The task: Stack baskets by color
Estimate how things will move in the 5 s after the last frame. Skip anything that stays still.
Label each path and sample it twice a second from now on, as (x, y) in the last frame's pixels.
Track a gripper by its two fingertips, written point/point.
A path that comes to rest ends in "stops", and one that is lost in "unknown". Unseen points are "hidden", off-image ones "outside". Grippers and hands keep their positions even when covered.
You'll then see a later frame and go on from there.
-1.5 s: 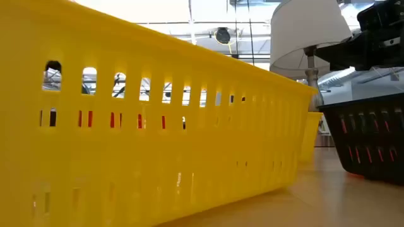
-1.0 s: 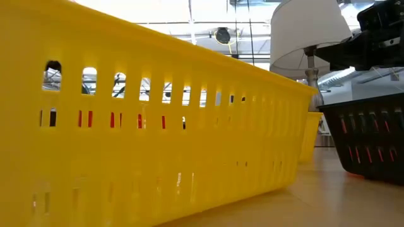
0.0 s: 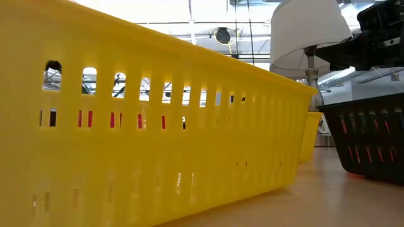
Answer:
right gripper: (314, 52)/(316, 51) (314, 52)/(316, 51) (314, 52)/(316, 51) (314, 52)/(316, 51) outside outside outside outside outside (302, 6)/(305, 4) (301, 8)/(305, 7)

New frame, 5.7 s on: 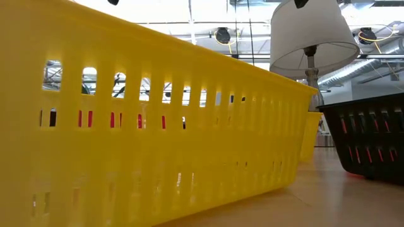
red plastic basket: (382, 140) (382, 140) (382, 140) (382, 140) (382, 140) (382, 140) (382, 140) (382, 140) (382, 140) (378, 112) (343, 55)
right gripper: (298, 8)/(301, 6) (296, 5)/(299, 4) (295, 2)/(297, 1) (294, 1)/(295, 0) outside (350, 28)/(343, 17) (389, 45)/(396, 24) (395, 79)/(399, 50) (401, 106)/(397, 102) (399, 76)/(395, 73) (371, 27)/(370, 23)

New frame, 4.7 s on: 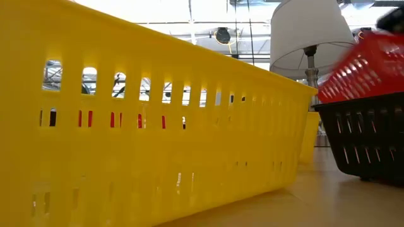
red plastic basket: (374, 83) (323, 37) (262, 38) (239, 36) (231, 45) (223, 54) (219, 63) (218, 66) (219, 65) (223, 43) (222, 32)
left gripper: outside outside outside outside outside outside (213, 42)/(208, 38) (214, 55)/(209, 50) (214, 53)/(210, 50) (214, 31)/(211, 29) (214, 20)/(211, 18)
right gripper: (396, 45)/(393, 42) (354, 15)/(355, 11) (283, 27)/(284, 23) (256, 31)/(258, 27) (246, 42)/(248, 38) (238, 52)/(240, 48) (234, 58)/(236, 54) (233, 58)/(235, 54) (230, 53)/(230, 49) (243, 32)/(241, 28) (246, 24)/(245, 21)

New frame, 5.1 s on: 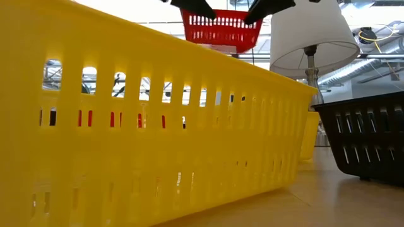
red plastic basket: (222, 30) (215, 39) (208, 47) (204, 46) (184, 43) (149, 47) (133, 58) (139, 76) (142, 96) (143, 115) (143, 121)
left gripper: (214, 18)/(211, 17) (212, 29)/(210, 27) (210, 40)/(208, 37) (205, 43)/(203, 40) (185, 41)/(183, 38) (148, 42)/(146, 40) (128, 54)/(126, 51) (130, 72)/(128, 69) (131, 91)/(129, 88) (131, 107)/(129, 105) (131, 112)/(128, 110)
right gripper: (246, 24)/(245, 21) (238, 32)/(238, 29) (230, 40)/(231, 37) (230, 40)/(231, 37) outside outside outside outside outside outside outside

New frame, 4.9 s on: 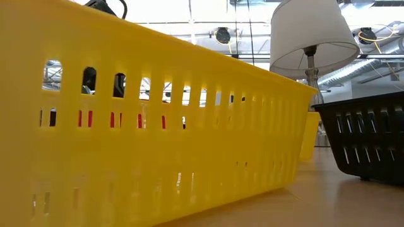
left gripper: (131, 112)/(129, 110) (131, 113)/(127, 110) (129, 115)/(123, 108) (129, 115)/(122, 108) (128, 115)/(122, 108) (124, 113)/(118, 107) (113, 108)/(107, 104) (101, 104)/(97, 101) (99, 110)/(96, 107) (106, 110)/(103, 107) (126, 105)/(123, 102)

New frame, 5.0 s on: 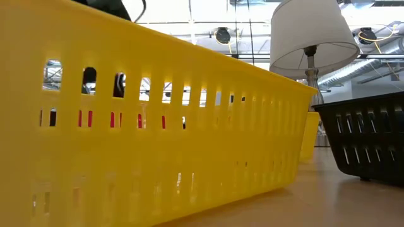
left gripper: (126, 105)/(123, 102) (131, 110)/(128, 107) (131, 110)/(128, 107) (131, 110)/(128, 107) (131, 110)/(128, 107) (130, 109)/(127, 106) (129, 109)/(126, 106) (125, 107)/(122, 104) (117, 105)/(113, 103) (103, 104)/(100, 101) (89, 102)/(86, 99)

